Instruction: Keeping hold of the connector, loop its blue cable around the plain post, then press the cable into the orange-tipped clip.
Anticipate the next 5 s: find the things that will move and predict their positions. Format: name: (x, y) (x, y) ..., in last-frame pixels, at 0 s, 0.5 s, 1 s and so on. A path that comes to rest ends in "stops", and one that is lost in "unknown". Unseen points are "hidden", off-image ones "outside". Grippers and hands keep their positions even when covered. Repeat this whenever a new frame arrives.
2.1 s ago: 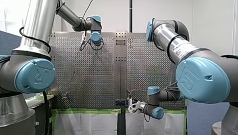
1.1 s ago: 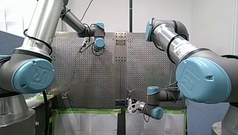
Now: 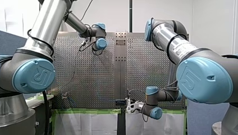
robot's left gripper: (95, 48) (97, 52) (95, 55) (93, 58) (92, 63) (93, 64) (95, 65) (93, 72) (94, 75) (94, 79) (94, 87)

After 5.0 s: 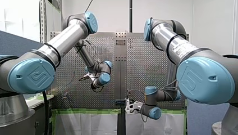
robot's left gripper: (94, 87) (93, 95) (95, 102) (98, 103) (101, 102) (105, 102) (109, 103) (112, 103) (113, 101) (112, 100) (114, 98)
robot's right gripper: (127, 102) (128, 102) (128, 102) (128, 102) (129, 102) (130, 102) (131, 103) (132, 103) stops

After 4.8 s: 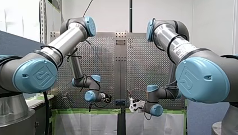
robot's left gripper: (111, 99) (118, 97) (117, 100) (117, 100) (118, 100) (118, 100) (118, 99) (119, 97) (119, 97) (118, 98) (116, 97)

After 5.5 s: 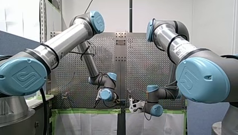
blue cable with connector: (98, 101) (98, 101) (98, 101) (99, 101) (100, 101) (102, 100) (104, 100) (106, 99) (106, 99) (107, 98) (107, 96)
robot's left gripper: (116, 99) (117, 98) (117, 98) (117, 97) (117, 101) (118, 100) (119, 99) (122, 97) (123, 95) (123, 94) (124, 91)
robot's right gripper: (133, 103) (132, 103) (132, 103) (134, 103) (137, 102) (142, 101) (147, 100) (149, 99) (151, 98) (151, 97) (151, 95)

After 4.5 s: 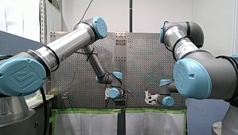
robot's left gripper: (123, 94) (124, 91) (123, 89) (122, 88) (121, 88) (122, 89) (120, 94) (123, 93) (127, 95) (128, 93) (129, 93)
robot's right gripper: (151, 97) (151, 95) (152, 93) (151, 92) (151, 92) (151, 92) (151, 92) stops

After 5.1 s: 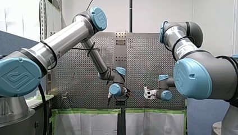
robot's left gripper: (128, 94) (126, 94) (125, 94) (125, 94) (122, 98) (118, 97) (116, 92) (120, 83) (121, 80) (119, 87) (117, 86)
robot's right gripper: (150, 93) (149, 93) (149, 93) (149, 95) (146, 102) (143, 105) (147, 98) (145, 97) (144, 97) stops

